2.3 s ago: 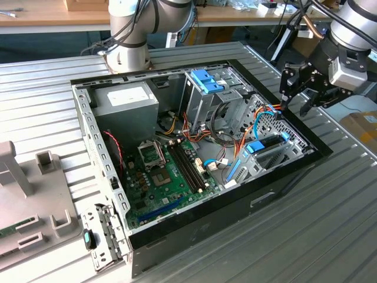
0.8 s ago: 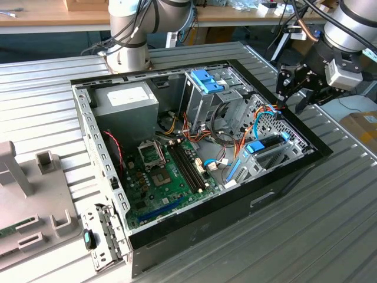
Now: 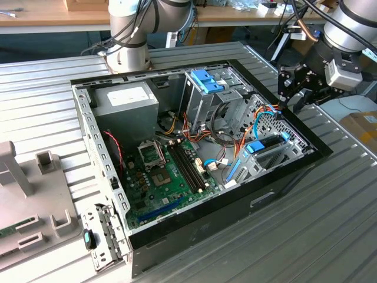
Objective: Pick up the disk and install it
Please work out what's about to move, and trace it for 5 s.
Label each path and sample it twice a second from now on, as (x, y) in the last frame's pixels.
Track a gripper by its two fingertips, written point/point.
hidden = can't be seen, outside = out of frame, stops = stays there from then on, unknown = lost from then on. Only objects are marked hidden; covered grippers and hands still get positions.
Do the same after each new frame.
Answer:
gripper: (283, 106)/(296, 110) (284, 107)/(295, 109) (285, 107)/(294, 109) (285, 107)/(294, 109) (286, 107)/(293, 109) (288, 107)/(291, 108) (288, 107)/(291, 108) (289, 106)/(292, 107) (289, 106)/(292, 107) (289, 105)/(292, 106) (291, 103)/(294, 104)

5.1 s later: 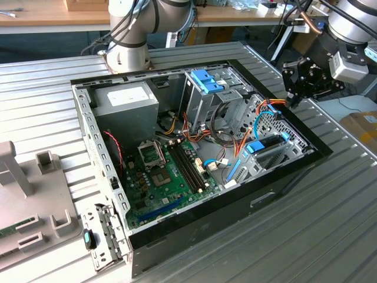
black SATA power connector with coloured wires: (289, 104) (285, 106) (282, 108) (280, 109) (279, 111) (279, 112) (279, 112) (279, 113) stops
gripper: (291, 103)/(294, 104) (288, 104)/(291, 105) (282, 108)/(285, 109) (281, 108)/(285, 109) (278, 110)/(282, 111) (279, 111)/(282, 112) (281, 112)/(284, 113) (282, 113)/(285, 115) (283, 114)/(286, 116) stops

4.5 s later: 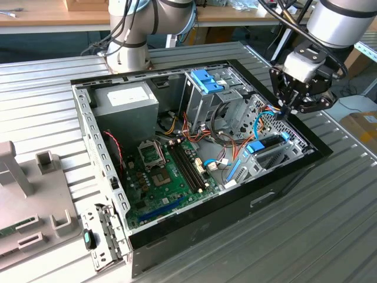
black SATA power connector with coloured wires: (281, 115) (281, 116) (280, 117) (279, 118) (277, 119) (276, 120) (275, 120) (274, 121) (273, 122) (273, 123) (273, 126)
gripper: (285, 115)/(287, 117) (284, 116)/(287, 118) (284, 117)/(287, 119) (283, 118)/(285, 120) (280, 119)/(283, 121) (280, 119)/(283, 121) (280, 119)/(283, 121) (280, 119)/(283, 121) (277, 121)/(280, 123) (277, 122)/(280, 124) (278, 125)/(280, 127)

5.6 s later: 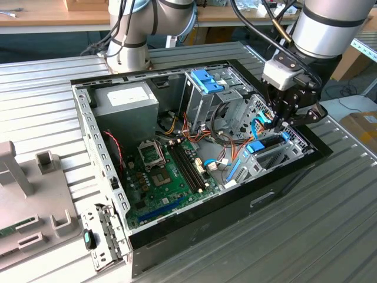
black SATA power connector with coloured wires: (273, 127) (272, 129) (272, 131) (271, 132) stops
gripper: (277, 127)/(280, 129) (277, 128)/(279, 130) (275, 130)/(277, 132) (274, 131)/(276, 134) stops

